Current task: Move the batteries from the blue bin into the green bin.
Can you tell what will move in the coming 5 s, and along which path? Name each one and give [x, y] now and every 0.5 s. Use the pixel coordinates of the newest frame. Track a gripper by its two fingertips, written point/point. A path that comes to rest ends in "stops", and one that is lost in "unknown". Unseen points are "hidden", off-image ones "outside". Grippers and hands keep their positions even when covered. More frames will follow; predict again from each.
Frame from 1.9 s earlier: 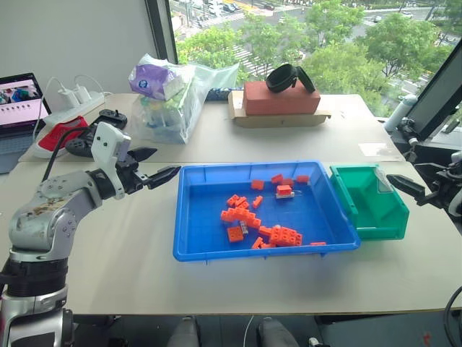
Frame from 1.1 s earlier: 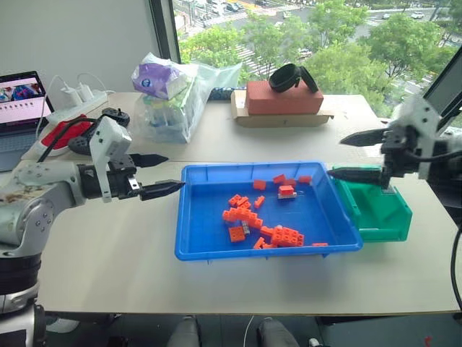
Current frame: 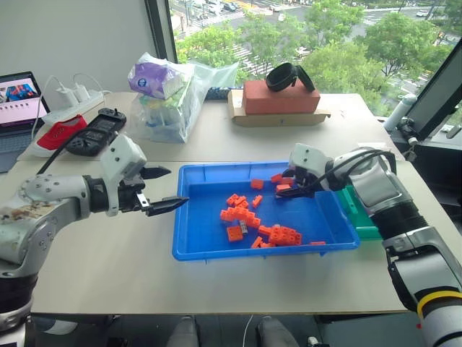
grey battery: [285, 195] [285, 195] [296, 194] [298, 195] [298, 195] [296, 197] [296, 195] [295, 195] [294, 195] [293, 199] [333, 159]
small orange block: [283, 189] [283, 189] [297, 184] [304, 188] [304, 188] [305, 189] hidden [303, 189] hidden hidden [315, 189]
left gripper: [172, 171]/[189, 198] [171, 174]/[189, 201] [172, 174]/[189, 200] [173, 174]/[191, 201] [175, 176]/[193, 203] [179, 178]/[196, 205] [181, 177]/[199, 205] [182, 177]/[200, 205] [181, 180]/[199, 207] [182, 181]/[200, 207] [203, 160]/[222, 188]
right gripper: [282, 174]/[276, 194] [279, 184]/[276, 194] [291, 176]/[287, 187] [307, 165]/[302, 176] [301, 179]/[297, 191] [298, 186]/[293, 196] [295, 189]/[290, 200] [292, 186]/[290, 199] [291, 187]/[290, 199] [289, 195]/[286, 202] [329, 157]/[326, 163]

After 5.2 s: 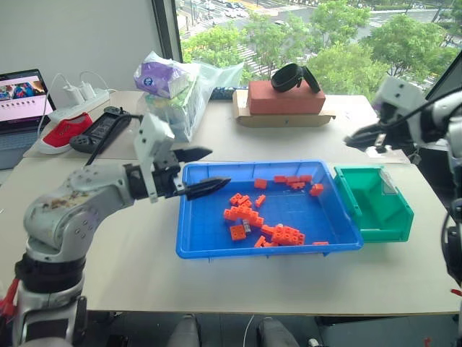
grey battery: [352, 140] [360, 164] [360, 189] [360, 214] [360, 214] [360, 214] hidden [360, 214] stops
large orange block: [285, 236] [285, 236] [285, 236] [285, 236] [285, 236] [286, 235] [293, 229] [299, 209] [285, 184] [284, 190] [284, 190]
left gripper: [213, 151]/[232, 179] [217, 156]/[233, 187] [217, 169]/[231, 201] [217, 181]/[228, 215] [215, 183]/[227, 216] [216, 183]/[227, 217] [216, 187]/[228, 220] [224, 186]/[235, 219] stops
right gripper: [347, 138]/[345, 144] [340, 155]/[340, 168] [319, 170]/[321, 194] [298, 186]/[303, 219] [276, 199]/[272, 226] [281, 214]/[273, 237] [293, 219]/[285, 240] [302, 201]/[297, 220] [291, 177]/[287, 194] [292, 181]/[294, 210] [280, 211]/[284, 240]

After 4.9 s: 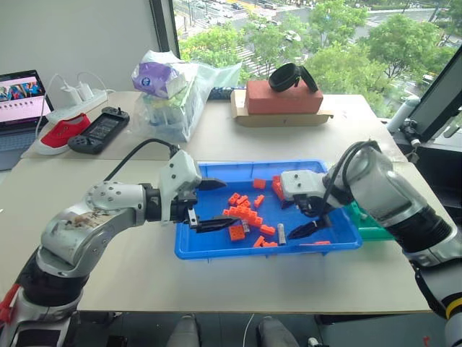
grey battery: [282, 234] [282, 234] [282, 227] [300, 203] [362, 167] [357, 198] [357, 198] [357, 198] hidden hidden hidden
arch-shaped orange block: [241, 216] [241, 216] [241, 216] [241, 216] [241, 216] [241, 216] [241, 216] [241, 216] [241, 216] [243, 207] [246, 192]
left gripper: [227, 184]/[240, 218] [221, 184]/[234, 217] [221, 182]/[234, 215] [224, 179]/[237, 212] [229, 170]/[242, 205] [228, 170]/[242, 203] [204, 168]/[222, 198] [174, 182]/[191, 213] [171, 186]/[188, 216] [173, 182]/[191, 212] [180, 177]/[196, 205]
right gripper: [282, 207]/[287, 238] [279, 219]/[279, 244] [282, 215]/[281, 237] [303, 194]/[297, 213] [367, 157]/[357, 177] [363, 177]/[362, 203] [337, 132]/[332, 161] [258, 187]/[258, 213] [249, 203]/[245, 220] [258, 195]/[253, 210] [276, 175]/[268, 194]

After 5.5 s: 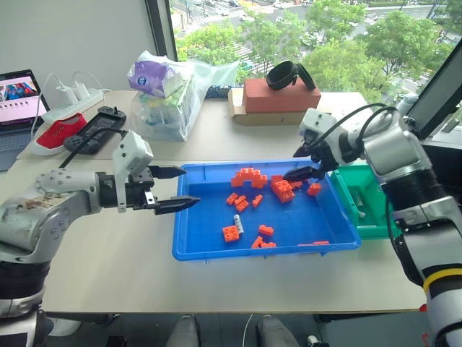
grey battery: [239, 224] [239, 224] [239, 224] [237, 225] [238, 226] [241, 223] [274, 195] [325, 166] [342, 180] [359, 194] [366, 200]
left gripper: [186, 171]/[201, 199] [193, 173]/[204, 202] [173, 160]/[185, 191] [167, 166]/[177, 198] [166, 175]/[173, 209] [165, 176]/[172, 210] [172, 171]/[178, 206] [182, 161]/[189, 197] [186, 154]/[193, 190] [190, 148]/[198, 183] [185, 140]/[199, 172]
right gripper: [293, 156]/[283, 177] [261, 200]/[258, 227] [258, 204]/[256, 231] [243, 212]/[244, 239] [233, 216]/[235, 242] [235, 216]/[237, 231] [271, 191]/[269, 199] [322, 155]/[317, 164] [338, 151]/[327, 164] [354, 147]/[337, 165] [348, 126]/[328, 148]

